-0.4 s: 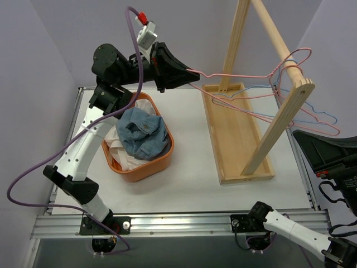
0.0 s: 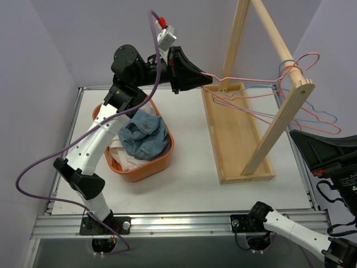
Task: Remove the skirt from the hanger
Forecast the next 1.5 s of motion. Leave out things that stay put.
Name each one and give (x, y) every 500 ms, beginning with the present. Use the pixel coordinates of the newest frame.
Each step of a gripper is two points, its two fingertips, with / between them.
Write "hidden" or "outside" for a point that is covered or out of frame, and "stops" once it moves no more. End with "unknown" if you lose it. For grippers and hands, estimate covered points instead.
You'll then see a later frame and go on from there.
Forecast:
pink wire hanger: (266, 96) (263, 102) (265, 105) (270, 107)
robot's left gripper: (213, 79)/(213, 80) (210, 89)/(210, 89) (206, 102)/(208, 107) (185, 120)/(193, 129)
robot's right gripper: (293, 130)/(293, 130) (289, 130)/(289, 130) (270, 128)/(270, 128) (234, 132)/(249, 133)

